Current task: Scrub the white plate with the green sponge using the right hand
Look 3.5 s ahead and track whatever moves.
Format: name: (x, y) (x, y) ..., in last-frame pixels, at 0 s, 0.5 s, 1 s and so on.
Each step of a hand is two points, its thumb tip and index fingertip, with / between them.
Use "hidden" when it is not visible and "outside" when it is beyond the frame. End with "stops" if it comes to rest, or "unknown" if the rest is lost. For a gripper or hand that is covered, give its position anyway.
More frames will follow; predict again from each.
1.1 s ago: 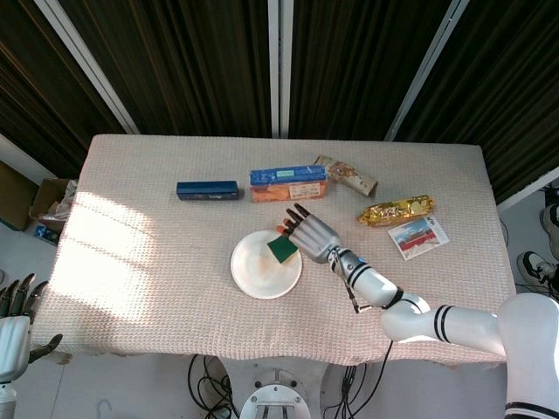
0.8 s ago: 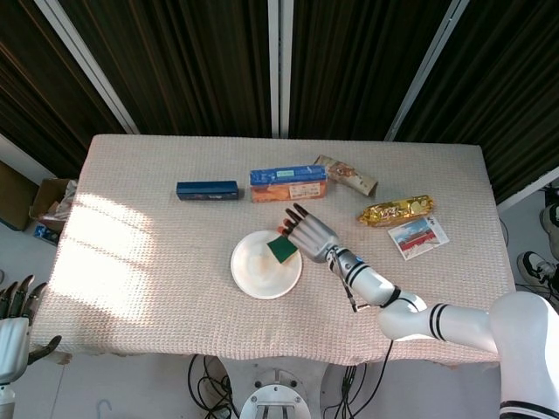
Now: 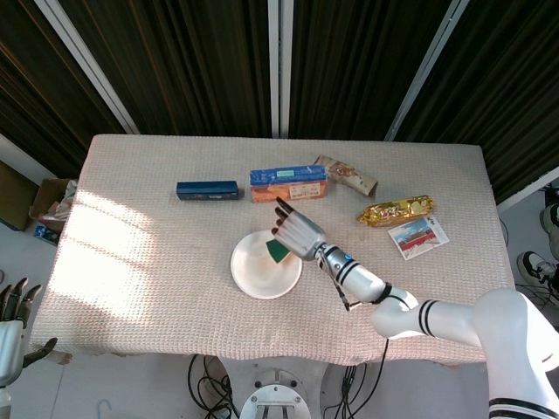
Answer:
green sponge: (282, 247) (270, 259) (274, 249) (265, 261) (270, 251) (280, 250) (281, 252) (290, 250)
right hand: (277, 234)/(273, 231) (266, 246)/(255, 254) (271, 236)/(259, 244) (262, 248)/(252, 257) (267, 238)/(257, 245) (276, 239)/(266, 247) (276, 241)/(265, 248) (285, 239)/(276, 245)

